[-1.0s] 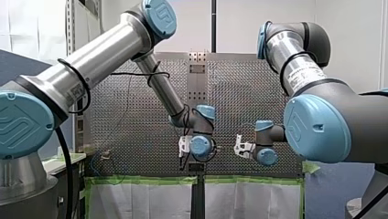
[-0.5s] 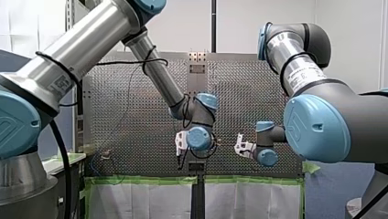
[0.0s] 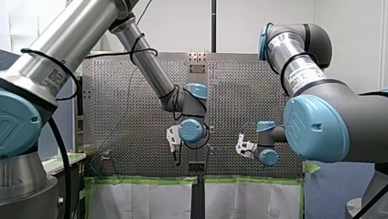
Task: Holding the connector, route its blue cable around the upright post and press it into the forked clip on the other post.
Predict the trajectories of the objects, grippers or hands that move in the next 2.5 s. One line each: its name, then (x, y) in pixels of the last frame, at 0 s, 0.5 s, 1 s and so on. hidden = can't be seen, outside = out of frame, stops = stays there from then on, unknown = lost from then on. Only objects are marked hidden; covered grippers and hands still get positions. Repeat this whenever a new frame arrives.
robot's left gripper: (201, 130) (194, 120) (187, 111) (181, 113) (173, 129) (163, 140)
robot's right gripper: (250, 146) (251, 146) (252, 146) (252, 146) (255, 146) (259, 140)

